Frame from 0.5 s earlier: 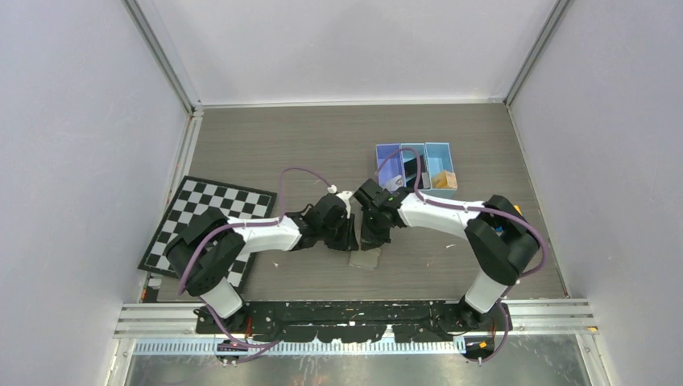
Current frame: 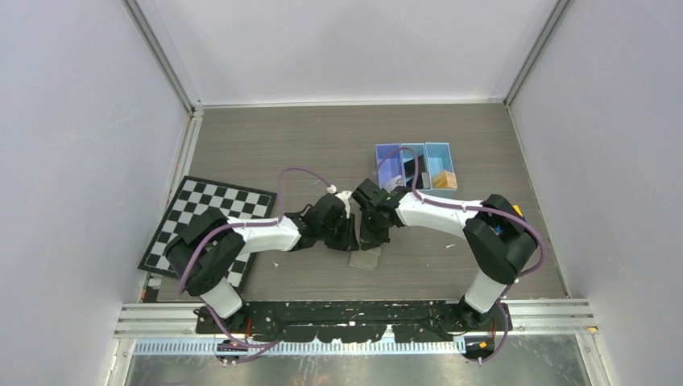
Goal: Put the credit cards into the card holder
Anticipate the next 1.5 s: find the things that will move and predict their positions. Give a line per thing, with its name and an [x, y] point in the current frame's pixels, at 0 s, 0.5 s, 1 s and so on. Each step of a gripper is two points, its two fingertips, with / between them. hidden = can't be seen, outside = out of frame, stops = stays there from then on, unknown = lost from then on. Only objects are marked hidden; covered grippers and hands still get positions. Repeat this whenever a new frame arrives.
robot's left gripper: [353, 246]/[358, 247] [324, 225]/[346, 226] [245, 181]/[277, 175] [215, 197]/[251, 192]
robot's right gripper: [364, 247]/[364, 247] [377, 214]/[392, 217] [441, 179]/[463, 191] [461, 178]/[485, 188]

